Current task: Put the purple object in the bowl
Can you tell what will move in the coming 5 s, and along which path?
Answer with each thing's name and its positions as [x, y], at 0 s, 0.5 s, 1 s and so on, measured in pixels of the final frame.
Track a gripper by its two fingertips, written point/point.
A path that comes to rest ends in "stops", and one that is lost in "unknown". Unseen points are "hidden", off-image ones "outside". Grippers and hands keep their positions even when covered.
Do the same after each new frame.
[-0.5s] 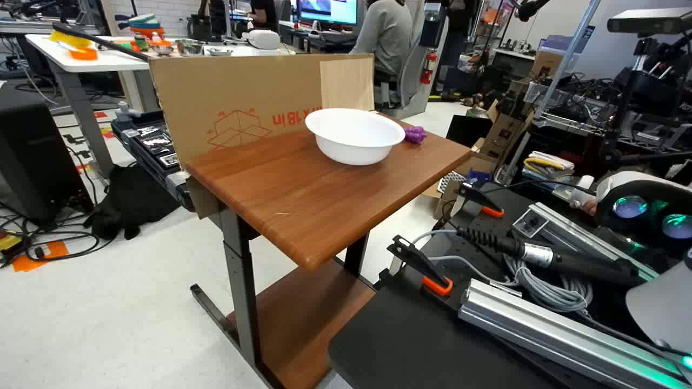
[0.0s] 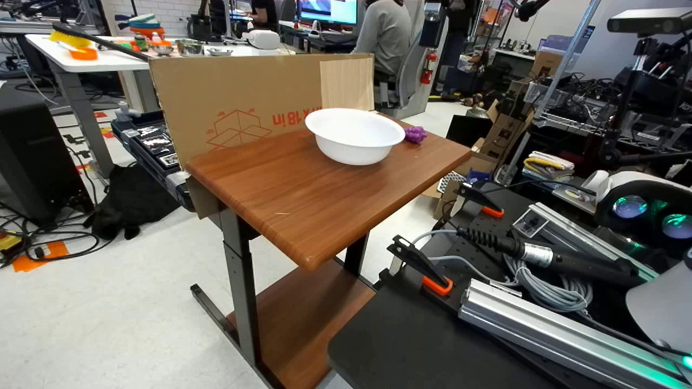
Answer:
gripper: outside outside outside outside [417, 89]/[441, 89] [412, 98]/[435, 98] [409, 113]/[430, 112] [409, 129]/[429, 127] [412, 132]/[432, 130] [411, 130]/[433, 130] [405, 130]/[424, 131]

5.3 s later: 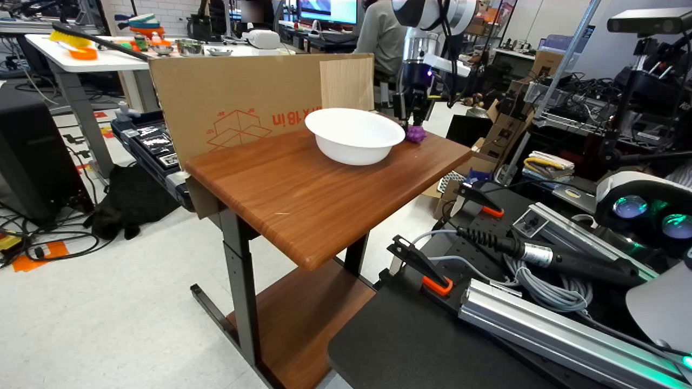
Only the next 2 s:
purple toy grapes: [414, 134] [415, 120] [424, 94] [369, 96] [335, 118]
gripper: [403, 130]/[417, 131] [403, 119]/[417, 118] [411, 92]/[426, 91] [354, 93]/[372, 92] [322, 103]/[342, 107]

